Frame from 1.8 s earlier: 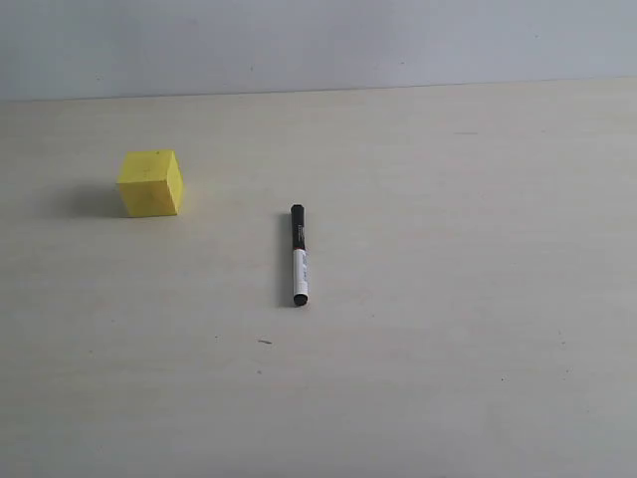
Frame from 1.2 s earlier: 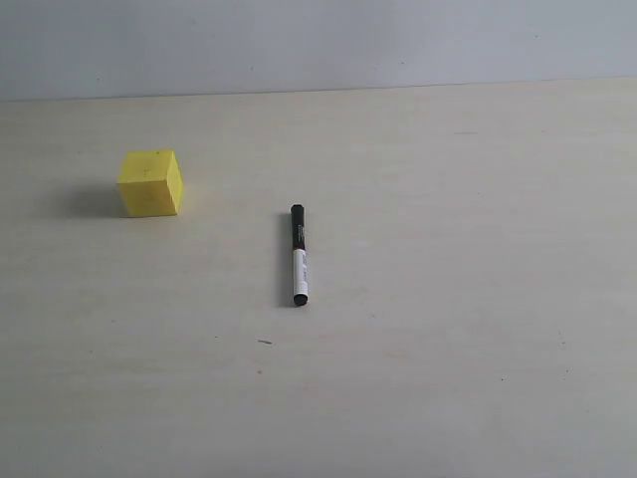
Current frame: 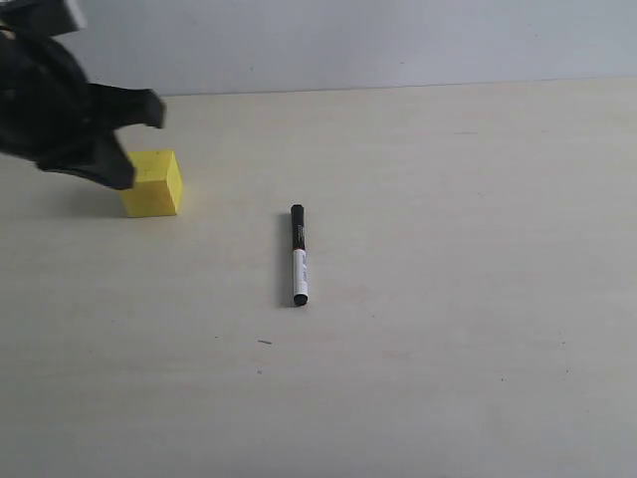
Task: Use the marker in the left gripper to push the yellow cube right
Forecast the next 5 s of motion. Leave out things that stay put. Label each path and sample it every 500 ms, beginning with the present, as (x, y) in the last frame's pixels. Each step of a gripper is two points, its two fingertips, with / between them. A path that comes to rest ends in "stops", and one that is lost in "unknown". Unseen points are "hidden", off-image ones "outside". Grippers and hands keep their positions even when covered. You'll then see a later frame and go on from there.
yellow cube: (150, 183) (150, 183) (150, 183) (150, 183) (150, 183) (150, 183) (150, 183) (150, 183) (172, 184) (196, 184) (219, 184)
black and white marker: (300, 255) (300, 255) (300, 255) (300, 255) (300, 255) (282, 201) hidden (3, 182) (45, 180) (91, 177) (136, 174)
robot's left gripper: (129, 186)/(130, 186) (293, 212)/(293, 212) (282, 258)/(319, 263) (278, 276)/(316, 279) (282, 276)/(319, 279) (271, 222)/(290, 227) outside outside (20, 201)/(17, 215) (69, 174)/(67, 188) (125, 169)/(121, 184)

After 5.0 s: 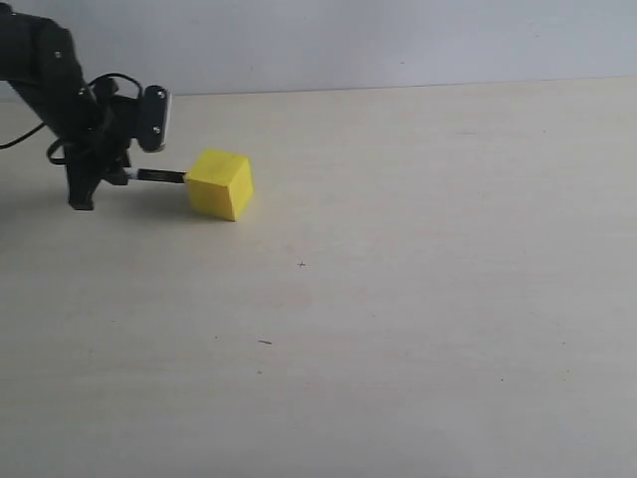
yellow cube: (219, 184) (245, 186) (271, 187) (297, 188) (306, 188) (310, 188) (320, 186) (329, 186) (336, 186) (352, 185) (373, 185)
black and white marker: (136, 174) (161, 177) (185, 180) (210, 182) (218, 189) (213, 186) (213, 181) (227, 184) (244, 190) (263, 194) (280, 191)
robot's left gripper: (125, 169)/(121, 184) (125, 173)/(122, 188) (171, 196)/(167, 210) (194, 180)/(192, 194) (194, 185)/(192, 199) (185, 189)/(182, 204) (219, 174)/(218, 189) (224, 187)/(223, 201) (211, 187)/(210, 201) (221, 194)/(220, 209) (231, 187)/(230, 202)

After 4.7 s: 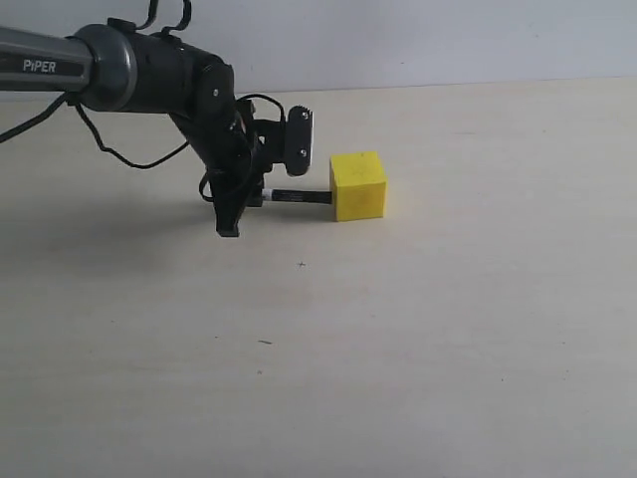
yellow cube: (358, 185) (382, 186) (406, 186) (428, 187) (433, 187) (454, 184) (465, 181) stops
black and white marker: (271, 195) (286, 189) (301, 183) (340, 201) (328, 194) (353, 192) (361, 197) (311, 211) (273, 225) (287, 241) (295, 254)
robot's left gripper: (255, 193)/(253, 208) (257, 184)/(256, 198) (281, 179)/(279, 195) (330, 201)/(327, 217) (331, 192)/(330, 207) (343, 187)/(344, 202) (351, 196)/(352, 211) (301, 171)/(308, 185) (267, 251)/(285, 254) (300, 269)/(319, 268) (283, 274)/(302, 274)

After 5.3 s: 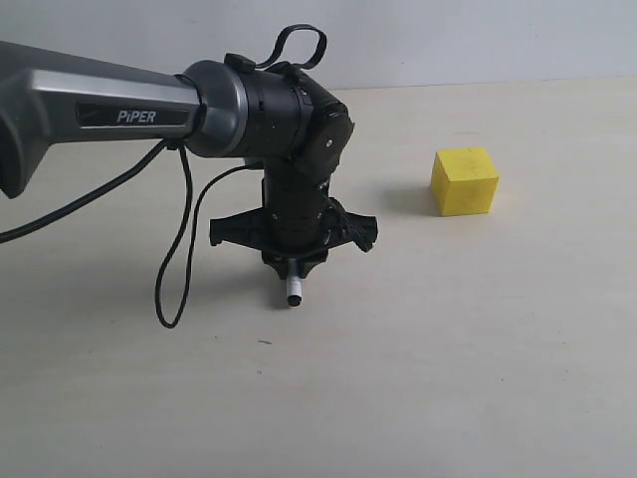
robot's left gripper: (283, 275)/(302, 274) (284, 275)/(302, 275) (284, 275)/(302, 275) (270, 274)/(315, 276) (279, 252)/(324, 257) (316, 198)/(317, 198) (267, 177)/(268, 177) (143, 141)/(144, 141) (127, 124)/(127, 124) (53, 65)/(54, 65) outside

